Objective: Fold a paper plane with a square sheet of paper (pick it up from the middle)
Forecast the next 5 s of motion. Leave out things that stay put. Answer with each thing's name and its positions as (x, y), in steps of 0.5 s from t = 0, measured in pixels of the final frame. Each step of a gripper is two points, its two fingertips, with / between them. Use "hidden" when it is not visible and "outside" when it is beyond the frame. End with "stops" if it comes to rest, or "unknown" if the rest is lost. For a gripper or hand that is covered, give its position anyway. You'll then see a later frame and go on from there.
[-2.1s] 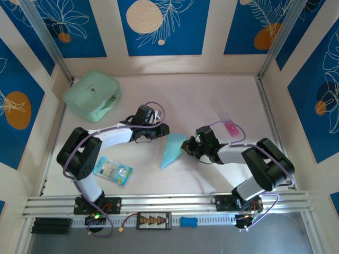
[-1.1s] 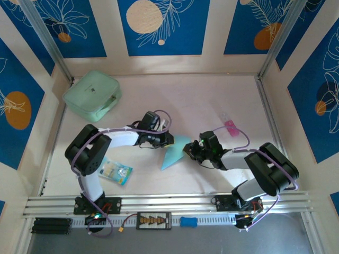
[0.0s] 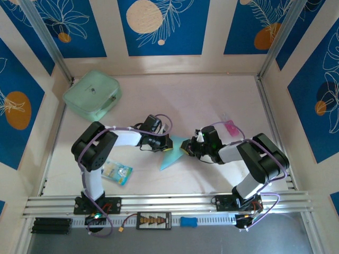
robot's left gripper: (173, 148)/(173, 148) (171, 141)/(172, 141) (167, 137)/(171, 136) (166, 134)/(171, 133) (163, 139)/(170, 138) (166, 149)/(174, 151) (172, 159)/(179, 164) (172, 159)/(177, 164) (171, 158)/(175, 162) stops

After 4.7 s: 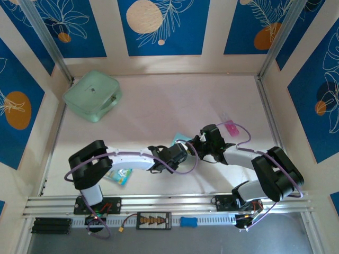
robot's left gripper: (171, 158)/(175, 162) (170, 157)/(176, 163) (171, 157)/(175, 161) (170, 156)/(175, 161) (171, 157)/(173, 160) (170, 158)/(173, 161) (171, 158)/(172, 160) (173, 160)/(174, 160) (175, 161)/(177, 162) (176, 162)/(177, 163) (179, 162)/(179, 163)
robot's right gripper: (184, 147)/(184, 147) (184, 146)/(184, 146) (184, 146)/(184, 146) (184, 146)/(184, 146) (184, 146)/(184, 146) (184, 146)/(184, 146) (184, 146)/(184, 147) (190, 143)/(195, 148) (196, 146)/(201, 152) (195, 150)/(200, 156) (191, 155)/(194, 157)

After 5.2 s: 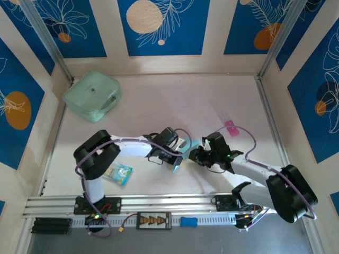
robot's left gripper: (180, 162)/(180, 162) (180, 162)/(181, 162) (180, 161)/(180, 162) (179, 161)/(180, 161) (179, 160)/(180, 160) (179, 160)/(180, 160) (177, 162)/(177, 162) (176, 165)/(176, 165) (175, 168)/(175, 168) (174, 170)/(174, 170) (173, 171)/(173, 171)
robot's right gripper: (189, 157)/(191, 158) (184, 152)/(185, 152) (187, 147)/(187, 148) (184, 147)/(184, 148) (181, 147)/(182, 147) stops

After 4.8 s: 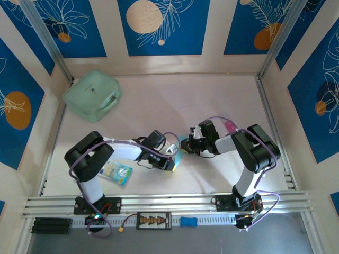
robot's left gripper: (174, 170)/(174, 171) (167, 176)/(168, 176) (182, 158)/(182, 158) (183, 157)/(183, 157) (179, 162)/(179, 162) (173, 169)/(173, 169) (165, 176)/(165, 176) (179, 153)/(180, 153) (180, 157)/(180, 157) stops

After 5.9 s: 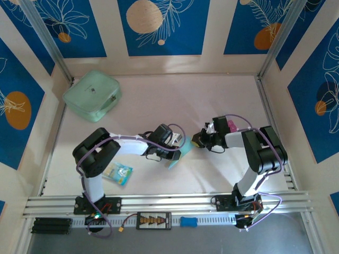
robot's left gripper: (179, 157)/(179, 157) (179, 158)/(179, 158) (179, 158)/(179, 158) (177, 160)/(178, 161) (185, 152)/(187, 153) (181, 159)/(183, 160) (168, 169)/(170, 170) (163, 157)/(165, 157) (170, 154)/(173, 154) (173, 155)/(176, 154) (172, 156)/(176, 156)
robot's right gripper: (192, 141)/(193, 141) (200, 134)/(201, 135) (188, 142)/(189, 143) (189, 143)/(189, 143) (189, 143)/(189, 143) (189, 143)/(189, 143) (188, 143)/(188, 143) (179, 141)/(180, 141) (186, 149)/(188, 150) (185, 152)/(187, 153) (185, 154)/(188, 156)

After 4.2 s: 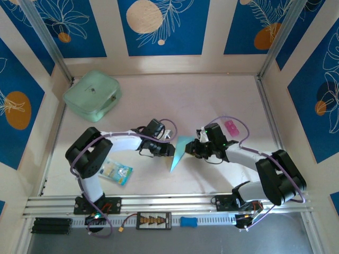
light blue folded paper: (181, 150) (181, 150) (181, 150) (178, 149) (170, 144) (163, 139) (160, 143) (161, 144) (162, 144) (164, 143) (167, 144)
robot's left gripper: (171, 155)/(174, 155) (173, 155)/(176, 155) (174, 158)/(177, 158) (176, 160)/(179, 160) (177, 159)/(177, 159) (159, 148)/(160, 148) (156, 152)/(157, 152) (155, 152)/(158, 152) (156, 153)/(158, 153) (157, 153)/(161, 154) (158, 153)/(166, 154)
robot's right gripper: (185, 150)/(187, 152) (185, 153)/(188, 155) (184, 154)/(186, 155) (183, 156)/(185, 157) (186, 155)/(188, 156) (193, 152)/(194, 153) (193, 153)/(195, 154) (192, 155)/(194, 156) stops

